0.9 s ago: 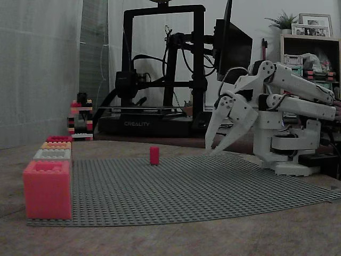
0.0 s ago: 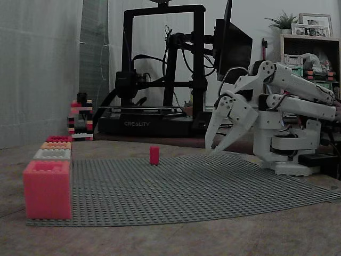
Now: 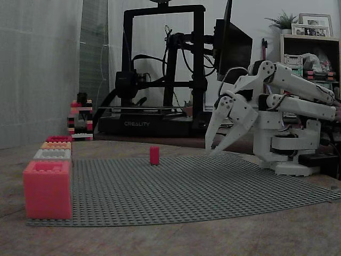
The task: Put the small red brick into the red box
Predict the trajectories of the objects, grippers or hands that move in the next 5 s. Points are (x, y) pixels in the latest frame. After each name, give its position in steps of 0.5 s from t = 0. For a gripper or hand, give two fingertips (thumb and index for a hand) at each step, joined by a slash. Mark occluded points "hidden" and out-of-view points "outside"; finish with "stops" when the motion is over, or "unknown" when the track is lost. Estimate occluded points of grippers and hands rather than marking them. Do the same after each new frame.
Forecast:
small red brick: (155, 156) (155, 156) (155, 156) (155, 156) (155, 156) (155, 156) (136, 141) (99, 120) (73, 117) (66, 127) hidden
human hand on the left: outside outside (292, 98)/(287, 105) (288, 103)/(283, 108) (285, 106)/(282, 111) (284, 109)/(281, 112) (280, 98)/(277, 103) outside outside outside outside
human hand on the right: outside outside (323, 85)/(320, 93) (318, 80)/(315, 88) (316, 78)/(313, 86) (314, 78)/(311, 86) (311, 78)/(308, 86) (306, 79)/(302, 87) (301, 80)/(298, 89) (301, 81)/(297, 90) (307, 79)/(303, 87)
gripper: (210, 154)/(210, 154) (203, 151)/(203, 151) (184, 129)/(183, 129) (172, 136)/(155, 133) (162, 147)/(145, 145) (161, 154)/(145, 153) (151, 150)/(148, 150) (98, 114)/(95, 111) (73, 120)/(71, 118) (67, 131)/(64, 128) (72, 131)/(71, 130)

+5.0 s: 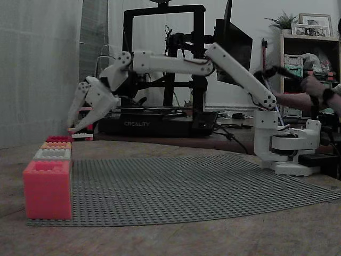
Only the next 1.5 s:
human hand on the right: (306, 78)/(302, 86) (324, 89)/(321, 96) outside outside
gripper: (70, 131)/(69, 130) (141, 119)/(141, 119) (201, 145)/(201, 145) (209, 149)/(209, 149)

